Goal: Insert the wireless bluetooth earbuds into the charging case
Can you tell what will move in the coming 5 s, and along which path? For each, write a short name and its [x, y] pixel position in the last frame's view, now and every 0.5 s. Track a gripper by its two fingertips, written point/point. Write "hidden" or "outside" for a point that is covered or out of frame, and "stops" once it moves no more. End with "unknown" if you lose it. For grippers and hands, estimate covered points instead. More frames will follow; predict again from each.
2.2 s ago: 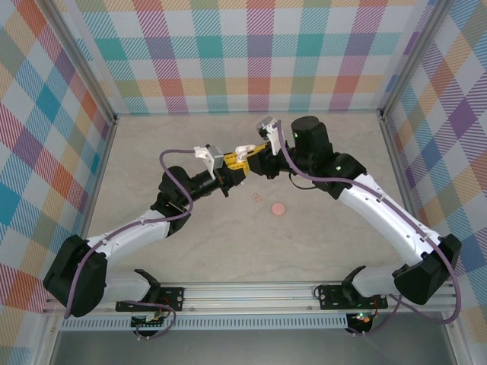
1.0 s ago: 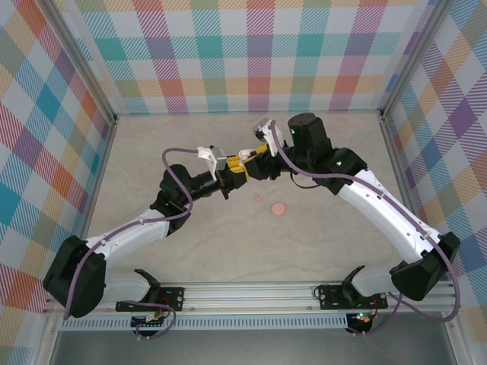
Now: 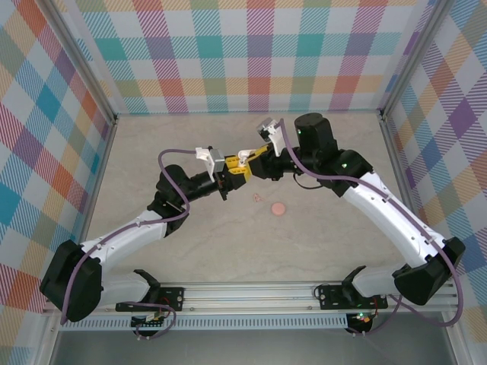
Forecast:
robot's right gripper: [246, 163]/[250, 158] [244, 165]/[249, 159] [265, 152]/[273, 145] [267, 152]/[275, 147] [255, 163]/[260, 157] [247, 164]/[252, 157] [243, 165]/[249, 159] [244, 163]/[248, 159] [246, 161]/[249, 158] [246, 162]/[252, 156] [243, 166]/[250, 160]

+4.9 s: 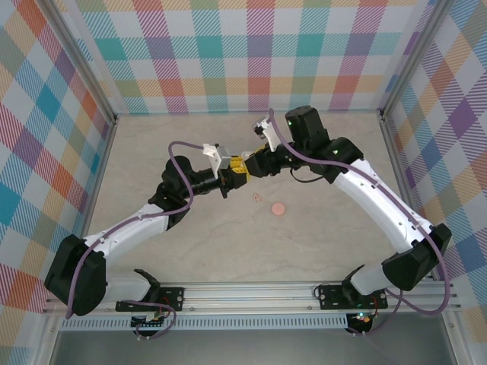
white charging case: [250, 160] [250, 162] [250, 161] [250, 160] [249, 160] [248, 160] [245, 165] [244, 169] stops
white earbud: hidden hidden hidden hidden hidden hidden hidden [285, 189] [292, 189] [301, 189] [301, 189]
robot's left gripper: [251, 164]/[253, 169] [250, 167]/[252, 171] [250, 164]/[252, 169] [249, 163]/[252, 168] [249, 163]/[252, 167] [249, 163]/[251, 168] [243, 167]/[245, 171] [242, 173]/[244, 177] stops
robot's right gripper: [243, 165]/[250, 159] [244, 166]/[248, 163] [249, 161]/[253, 158] [254, 158]/[259, 155] [252, 159]/[257, 156] [253, 158]/[256, 157] [273, 158]/[275, 157] [282, 185]/[284, 185] [284, 185]/[293, 184] [292, 186]/[303, 185] [299, 183]/[306, 182]

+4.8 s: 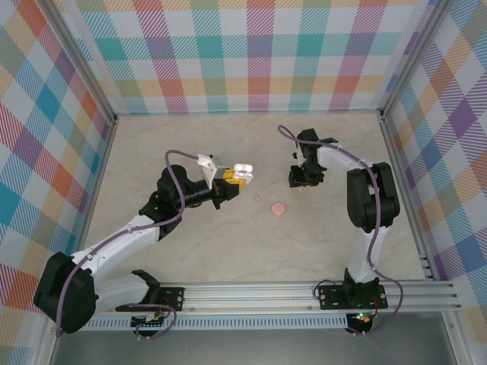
white earbud: [301, 189] hidden hidden hidden [295, 178] [295, 178] [296, 181] [298, 186] [300, 191] [300, 191] hidden
robot's right gripper: [294, 186]/[303, 185] [305, 189]/[308, 189] [305, 190]/[307, 190] [302, 183]/[305, 183] [295, 174]/[300, 173] [289, 169]/[291, 168] [296, 175]/[298, 175] [300, 186]/[304, 185] [299, 181]/[307, 180] [294, 188]/[304, 186] [293, 194]/[304, 192]

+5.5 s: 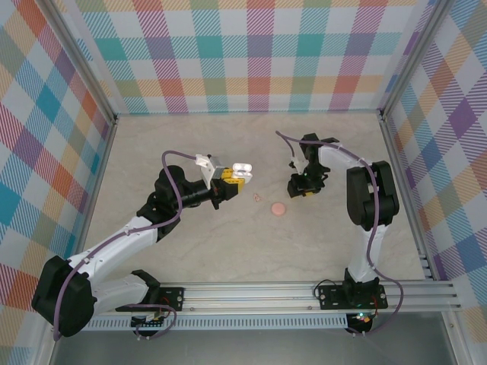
white earbud: hidden [300, 195] [299, 194] [299, 194] [298, 194] [296, 195] [298, 196] [298, 197] [292, 194] [285, 190] [281, 189]
robot's right gripper: [293, 197]/[303, 195] [292, 191]/[303, 189] [291, 192]/[301, 190] [294, 192]/[300, 191] [294, 191]/[299, 190] [292, 188]/[297, 187] [293, 192]/[302, 190] [293, 196]/[301, 193] [295, 195]/[299, 194] [292, 180]/[294, 179] [290, 190]/[295, 189]

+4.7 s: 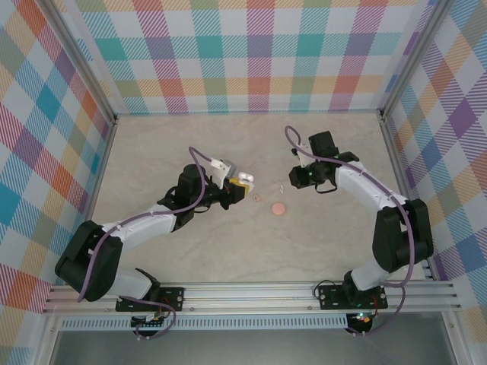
white earbud: [282, 189] [281, 189] hidden hidden hidden hidden hidden [299, 197] [299, 196] [300, 196] [295, 189]
robot's right gripper: [292, 179]/[294, 179] [284, 188]/[291, 187] [277, 192]/[286, 190] [283, 191]/[286, 190] [289, 201]/[296, 197] [298, 196]/[308, 190] [294, 191]/[305, 187] [293, 194]/[302, 192] [295, 192]/[300, 191] [295, 193]/[302, 193] [298, 196]/[301, 196]

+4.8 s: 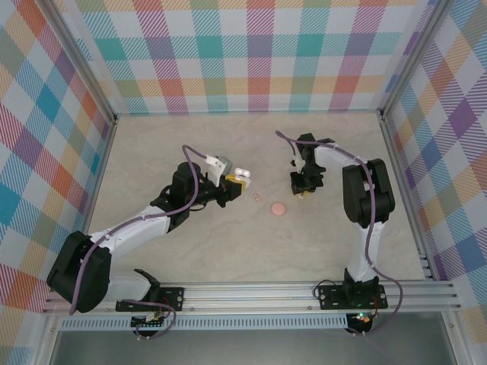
white charging case: [242, 177] [243, 171] [244, 165] [245, 159] [243, 156] stops
white earbud: [301, 196] [287, 177] [271, 161] [252, 158] [250, 162] [245, 172] [241, 182] stops
robot's left gripper: [240, 180]/[244, 183] [242, 175]/[246, 178] [245, 169]/[248, 172] [244, 162]/[248, 166] [244, 161]/[247, 165] stops
robot's right gripper: [296, 194]/[301, 194] [293, 183]/[295, 183] [272, 154]/[273, 154] [253, 148]/[255, 147] [251, 146]/[252, 146] [251, 147]/[252, 146] [251, 147]/[252, 146] [251, 149]/[253, 148] [250, 152]/[253, 150] [243, 159]/[246, 156] [245, 158]/[254, 152]

